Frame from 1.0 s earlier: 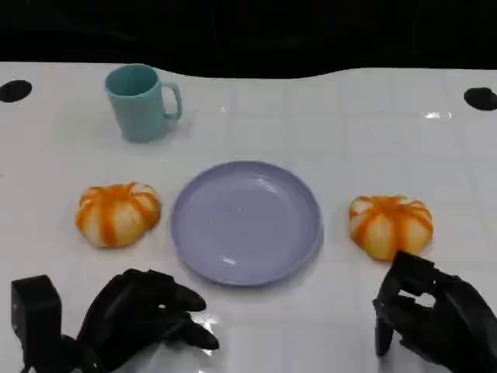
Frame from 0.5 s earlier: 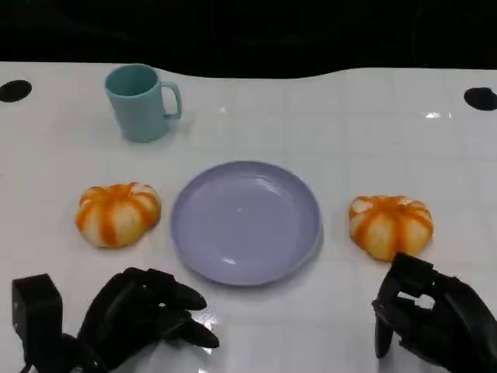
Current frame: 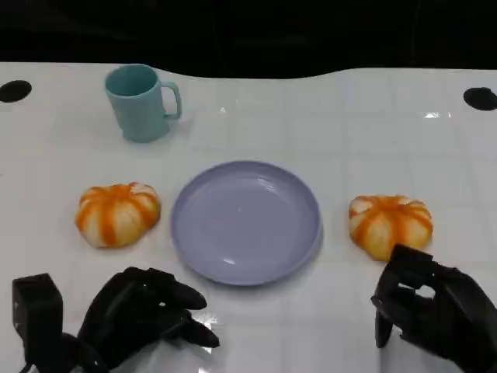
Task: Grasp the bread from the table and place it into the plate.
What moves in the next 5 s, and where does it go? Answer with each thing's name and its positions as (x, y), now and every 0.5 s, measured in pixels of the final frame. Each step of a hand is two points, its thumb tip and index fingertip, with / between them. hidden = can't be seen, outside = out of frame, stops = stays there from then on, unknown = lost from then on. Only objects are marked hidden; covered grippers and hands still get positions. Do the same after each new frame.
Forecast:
orange-striped bread bun: (391, 227) (391, 227) (391, 227) (391, 227) (390, 226) (385, 223) (384, 221) (368, 202) (312, 190) (282, 211) (254, 229)
right black robot hand: (375, 301)/(381, 345) (389, 289)/(372, 249) (394, 278)/(366, 198) (392, 271)/(362, 185) (391, 268)/(363, 193) (382, 258)/(358, 193) (372, 255)/(360, 207) (357, 238)/(346, 190) (308, 225)/(291, 180) (280, 245)/(257, 199) (256, 259)/(227, 211)

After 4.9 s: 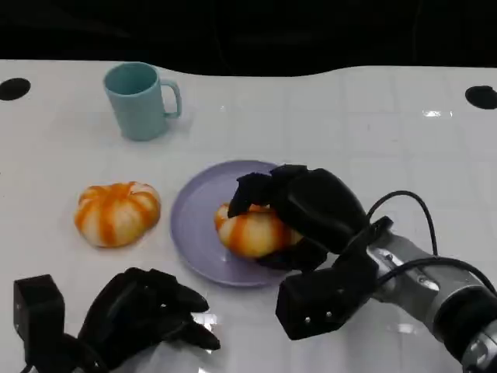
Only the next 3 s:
orange-striped bread bun: (258, 227) (239, 235) (241, 245) stops
right black robot hand: (258, 260)/(230, 214) (250, 256)/(216, 199) (274, 262)/(240, 204) (305, 284)/(270, 219) (330, 298)/(303, 250) (352, 307)/(342, 299) (371, 314)/(376, 341)

